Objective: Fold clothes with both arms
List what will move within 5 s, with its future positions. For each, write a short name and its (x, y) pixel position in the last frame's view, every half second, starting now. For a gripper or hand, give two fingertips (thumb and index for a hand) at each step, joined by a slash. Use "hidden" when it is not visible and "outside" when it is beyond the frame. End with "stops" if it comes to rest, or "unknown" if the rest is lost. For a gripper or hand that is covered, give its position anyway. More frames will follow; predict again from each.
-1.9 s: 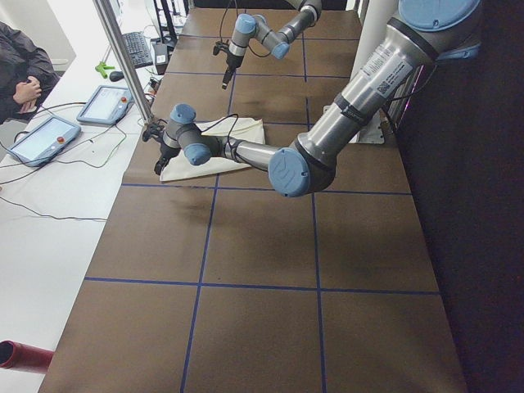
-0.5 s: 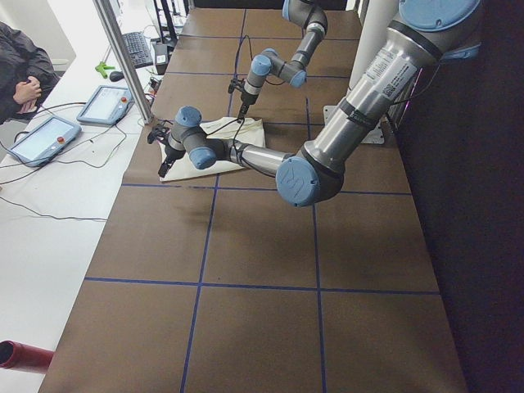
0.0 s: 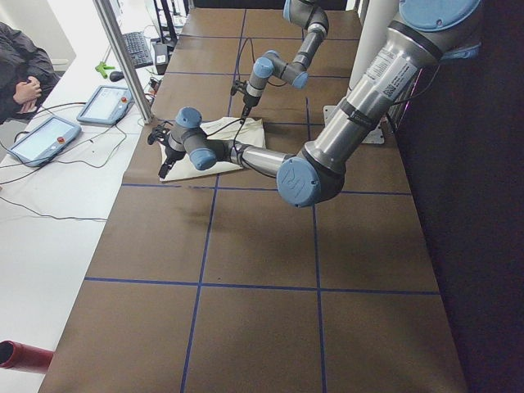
cream cloth garment: (215, 148) (216, 148) (218, 146) (228, 138) (240, 130) (243, 129) stops
hand on the left: (34, 102)/(29, 111) (34, 102)/(29, 111) (34, 102)/(29, 111) (40, 94)/(40, 99) (47, 84)/(52, 88) outside outside outside outside outside outside
hand on the right: (30, 78)/(40, 89) (30, 78)/(40, 89) (30, 78)/(40, 89) (37, 79)/(45, 88) (45, 81)/(51, 86) outside outside outside outside outside outside
robot's right gripper: (242, 124)/(244, 120) (240, 122)/(242, 119) (240, 119)/(240, 119) (252, 108)/(253, 108) (276, 105)/(276, 105) (279, 107)/(277, 102) (290, 113)/(285, 104) (294, 115)/(289, 108) (294, 115)/(291, 110) (293, 113)/(293, 112) (292, 111)/(292, 111)

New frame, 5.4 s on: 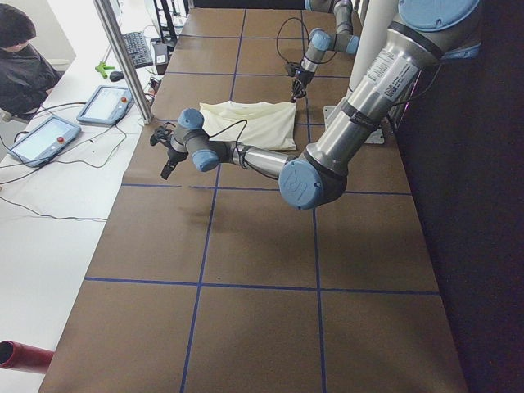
robot's left gripper: (165, 178)/(176, 164) (165, 178)/(176, 164) (165, 177)/(176, 163) (167, 175)/(177, 160) (169, 175)/(179, 160) (169, 175)/(179, 160) (169, 175)/(179, 160) (169, 175)/(179, 160) (175, 172)/(184, 157) (222, 155)/(225, 137) (272, 143)/(269, 126)
robot's right gripper: (292, 104)/(292, 103) (298, 104)/(297, 102) (282, 101)/(280, 93) (253, 101)/(254, 94) (242, 109)/(243, 106) (241, 111)/(241, 109) (240, 108)/(240, 108) (240, 103)/(240, 103) (242, 102)/(243, 98) (255, 91)/(256, 86) (267, 85)/(271, 83)

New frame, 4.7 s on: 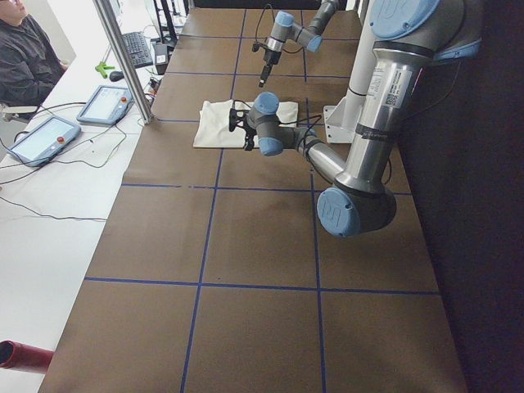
robot's left gripper: (242, 148)/(243, 130) (282, 144)/(278, 128) (293, 147)/(288, 136) (297, 149)/(293, 137) (298, 146)/(294, 136) (296, 141)/(296, 141) stops
robot's right gripper: (260, 88)/(262, 84) (268, 84)/(272, 82) (267, 84)/(271, 82) (267, 84)/(271, 81) (267, 84)/(271, 81) (269, 86)/(273, 84) (276, 98)/(282, 94) (280, 104)/(286, 99) (281, 108)/(287, 102) stops

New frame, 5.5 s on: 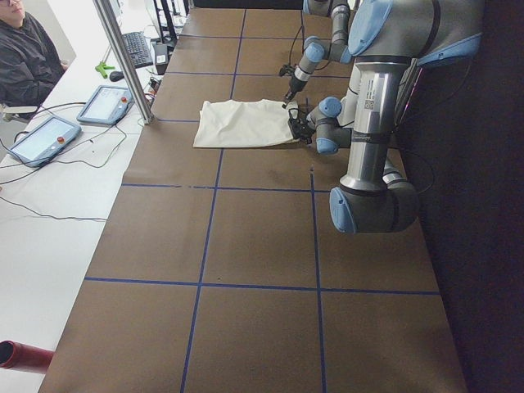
cream cloth garment: (246, 124) (254, 122) (262, 120) (262, 120) (257, 123) (253, 123) (249, 124) stops
robot's left gripper: (296, 137)/(296, 137) (297, 132)/(297, 131) (307, 107)/(307, 107) (308, 99)/(308, 98) (275, 107)/(275, 107) (248, 123)/(247, 122) (238, 138)/(238, 137) (234, 140)/(235, 132) (229, 144)/(232, 127) stops
robot's right gripper: (283, 109)/(285, 107) (283, 105)/(284, 104) (290, 85)/(291, 84) (286, 86)/(286, 85) (261, 88)/(262, 87) (244, 101)/(244, 100) (238, 108)/(238, 108) (232, 105)/(237, 99) (238, 104)/(242, 95) (250, 113)/(249, 101) (252, 117)/(251, 104)

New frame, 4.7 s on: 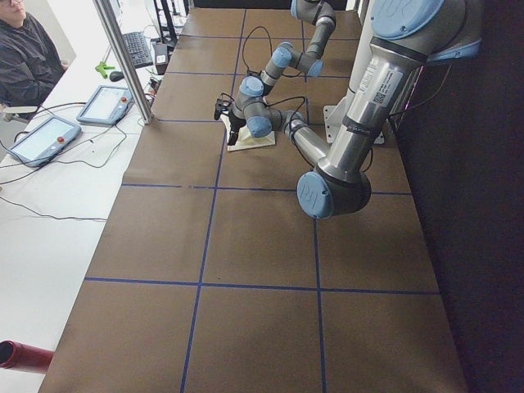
robot's left gripper: (230, 145)/(232, 128) (230, 145)/(232, 128) (230, 145)/(232, 128) (230, 145)/(232, 128) (237, 141)/(241, 124) (263, 139)/(266, 121) (269, 137)/(273, 119) (268, 138)/(271, 120) (264, 138)/(266, 120) (264, 137)/(265, 120) (268, 132)/(269, 114)
robot's right gripper: (252, 114)/(250, 103) (250, 117)/(249, 104) (236, 115)/(236, 102) (216, 107)/(218, 95) (208, 97)/(210, 86) (208, 95)/(211, 85) stops

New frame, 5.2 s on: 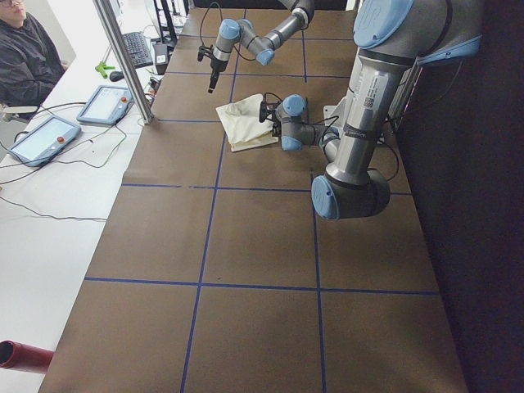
robot's left gripper: (272, 131)/(274, 113) (283, 128)/(285, 109) (276, 124)/(275, 104) (269, 134)/(266, 116) (268, 128)/(266, 109) (245, 131)/(248, 112) (199, 166)/(213, 150) (191, 220)/(206, 198) (203, 262)/(219, 236) (211, 272)/(226, 245) (218, 275)/(230, 246)
robot's right gripper: (211, 94)/(213, 83) (211, 93)/(213, 83) (211, 93)/(213, 83) (211, 93)/(213, 83) (210, 91)/(212, 81) (212, 66)/(212, 57) (223, 30)/(221, 21) (246, 12)/(246, 5) (263, 10)/(263, 3) (266, 5)/outside (265, 3)/outside

